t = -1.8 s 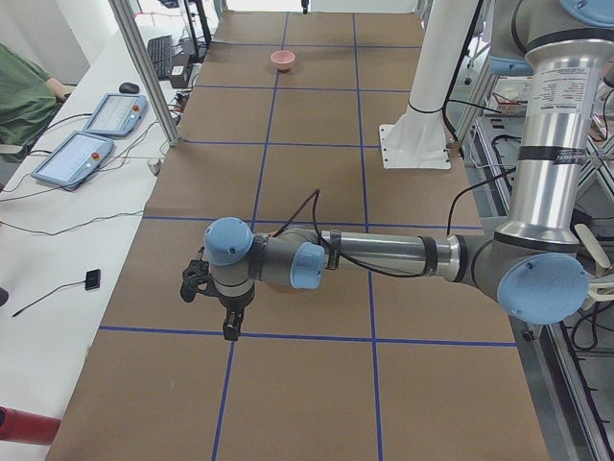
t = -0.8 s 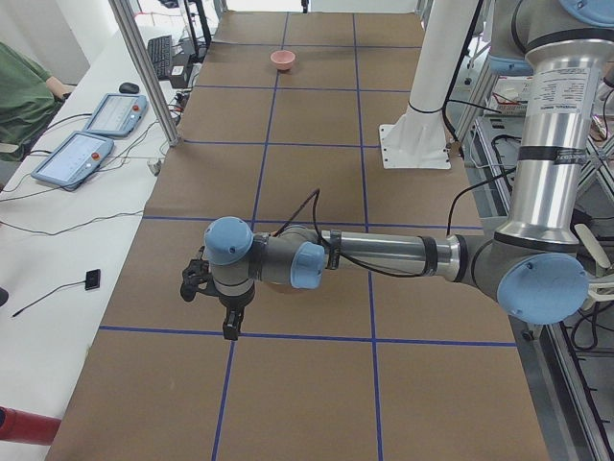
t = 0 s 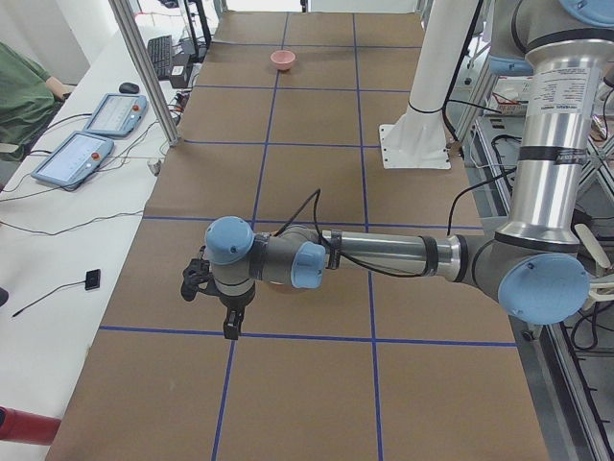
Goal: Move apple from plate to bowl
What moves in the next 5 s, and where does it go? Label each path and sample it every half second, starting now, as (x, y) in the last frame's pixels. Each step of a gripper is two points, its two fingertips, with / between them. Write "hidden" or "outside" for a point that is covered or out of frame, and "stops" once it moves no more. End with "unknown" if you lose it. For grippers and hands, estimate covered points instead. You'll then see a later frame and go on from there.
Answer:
small pink bowl: (282, 60) (282, 60) (282, 60) (282, 60) (282, 60) (282, 60) (279, 59) (275, 58) (272, 58) (271, 68) (270, 81)
robot's left gripper: (236, 333)/(245, 298) (235, 329)/(244, 295) (228, 319)/(239, 286) (227, 318)/(239, 285) (227, 318)/(239, 285) (226, 317)/(238, 284) (226, 316)/(238, 283) (226, 317)/(238, 284) (225, 315)/(238, 282) (235, 292)/(243, 262) (255, 260)/(256, 234)
robot's right gripper: (305, 13)/(306, 5) (293, 13)/(293, 5) (290, 25)/(287, 18) (288, 39)/(285, 33) (287, 50)/(285, 44) (288, 58)/(287, 51) (289, 60)/(289, 55) (285, 57)/(285, 57) (275, 56)/(275, 56) (270, 71)/(271, 71) (272, 83)/(272, 83)

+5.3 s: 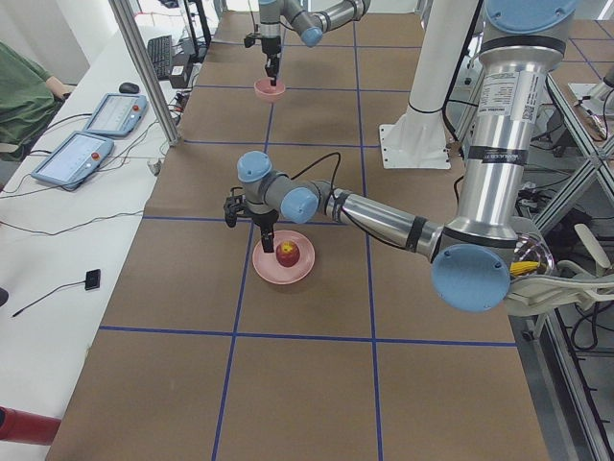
red and yellow apple: (288, 254) (288, 254) (288, 254) (288, 254) (289, 248) (293, 232) (297, 215) (296, 209) (293, 190) (290, 163) (287, 137)
small pink bowl: (270, 89) (270, 92) (274, 97) (278, 101) (280, 107) (281, 114) (282, 122) (278, 129) (276, 132) stops
robot's left gripper: (269, 251)/(269, 227) (281, 255)/(281, 232) (285, 260)/(286, 238) (283, 267)/(284, 245) (285, 265)/(286, 244) (290, 253)/(290, 234) (294, 227)/(293, 208) (293, 221)/(293, 202) (292, 217)/(291, 198) (285, 188)/(284, 171) (287, 144)/(283, 130)
robot's right gripper: (274, 87)/(275, 86) (276, 89)/(276, 89) (277, 91)/(277, 91) (280, 95)/(280, 95) (286, 104)/(286, 104) (290, 109)/(290, 109) (288, 116)/(288, 116) (280, 124)/(280, 124) (279, 127)/(279, 125) (272, 122)/(276, 113) (265, 100)/(270, 92)

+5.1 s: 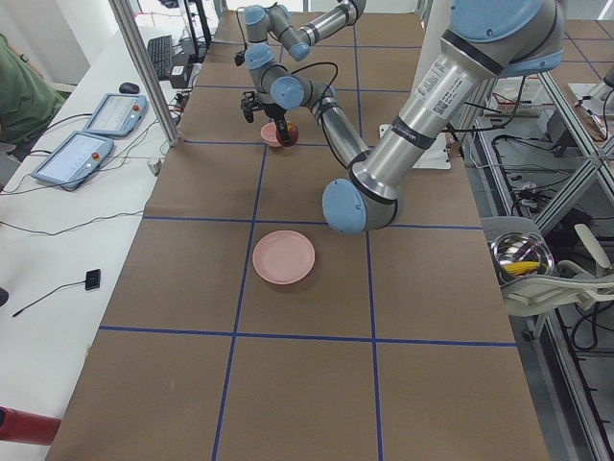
robot's left gripper: (286, 140)/(282, 125) (281, 123)/(277, 110) (280, 131)/(277, 118) (278, 135)/(274, 123) (276, 138)/(273, 125) (275, 137)/(271, 122) (266, 146)/(265, 130) (249, 194)/(253, 175) (228, 266)/(239, 240) (238, 318)/(252, 288) (250, 336)/(261, 304)
robot's right gripper: (264, 97)/(269, 89) (263, 72)/(266, 64) (265, 58)/(266, 50) (266, 53)/(266, 45) (266, 51)/(266, 43) (265, 48)/(266, 39) (273, 35)/(273, 27) (286, 24)/(286, 16) (291, 21)/(291, 13) (293, 16)/(294, 8) (296, 15)/(297, 7)

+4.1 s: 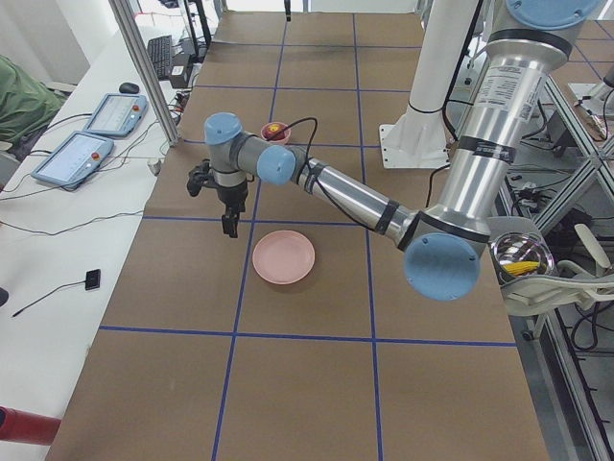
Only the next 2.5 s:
robot's left gripper: (227, 278)/(240, 251) (241, 322)/(255, 292) (251, 337)/(261, 304) stops
robot's right gripper: (291, 20)/(291, 12) (294, 16)/(295, 8) (296, 15)/(297, 7) (299, 13)/(300, 5) (303, 11)/(304, 2) (304, 11)/(305, 3)

